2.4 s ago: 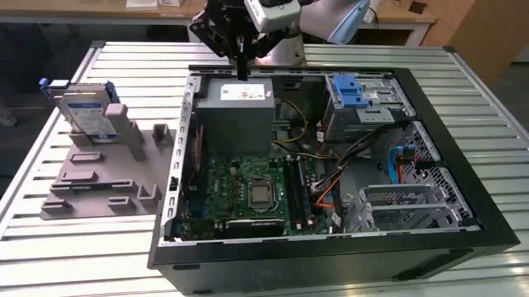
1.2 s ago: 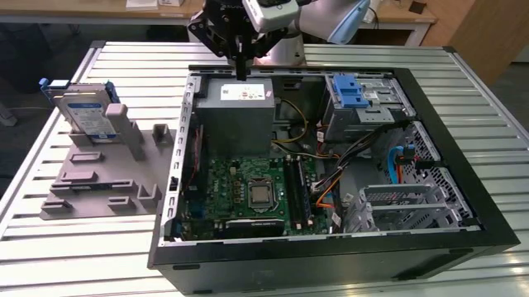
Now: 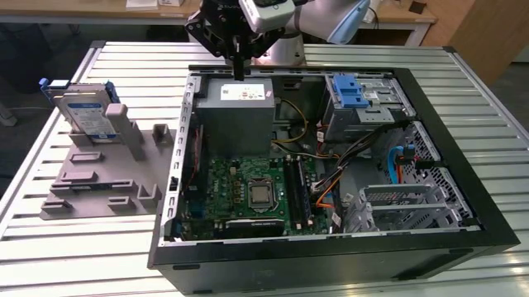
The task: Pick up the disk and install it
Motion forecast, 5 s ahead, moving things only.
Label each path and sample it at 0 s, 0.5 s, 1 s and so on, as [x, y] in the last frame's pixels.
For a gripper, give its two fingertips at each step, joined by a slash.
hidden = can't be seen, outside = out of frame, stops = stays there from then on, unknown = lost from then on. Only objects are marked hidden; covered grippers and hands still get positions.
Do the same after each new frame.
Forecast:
gripper: [243, 78]/[242, 78] [241, 78]/[240, 78] [239, 78]/[239, 78] [238, 78]/[237, 78] [235, 78]/[234, 78] [232, 78]/[231, 78] [228, 77]/[228, 77] [225, 77]/[224, 77] [221, 77]/[221, 77] [218, 77]/[218, 77] [215, 77]/[215, 77]

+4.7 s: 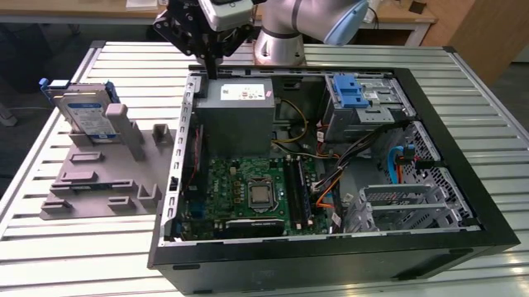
gripper: [217, 77]/[217, 77] [214, 77]/[214, 77] [211, 76]/[211, 76] [208, 76]/[208, 76] [205, 76]/[205, 76] [202, 76]/[202, 76] [199, 76]/[199, 76] [195, 75]/[195, 75] [192, 75]/[192, 75] stops

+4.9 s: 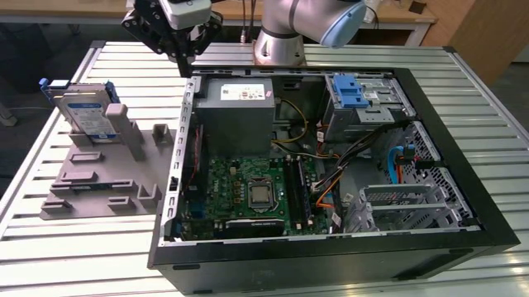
gripper: [191, 75]/[191, 75] [189, 75]/[189, 75] [186, 75]/[186, 75] [184, 73]/[184, 73] [178, 72]/[178, 72] [172, 72]/[171, 72] [166, 72]/[165, 72] [161, 72]/[160, 72] [155, 71]/[155, 71] [150, 71]/[150, 71] [146, 71]/[146, 71]

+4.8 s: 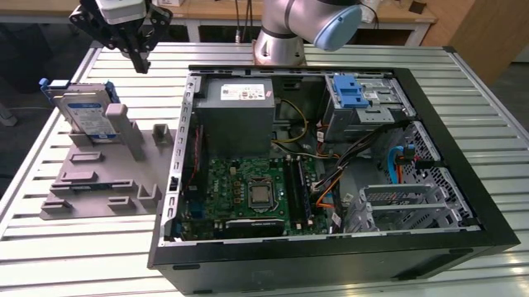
gripper: [148, 71]/[147, 71] [146, 71]/[145, 71] [145, 71]/[145, 71] [143, 71]/[143, 71] [136, 76]/[136, 76] [135, 77]/[135, 77] [134, 77]/[133, 77] [129, 76]/[129, 76] [121, 75]/[120, 75] [109, 75]/[109, 75] [95, 75]/[95, 75]

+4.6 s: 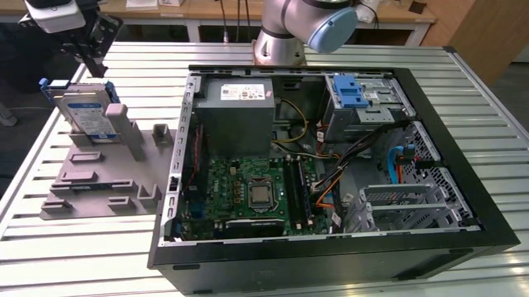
gripper: [106, 75]/[106, 75] [92, 75]/[92, 75] [79, 74]/[79, 74] [67, 74]/[66, 74] [60, 74]/[59, 74] stops

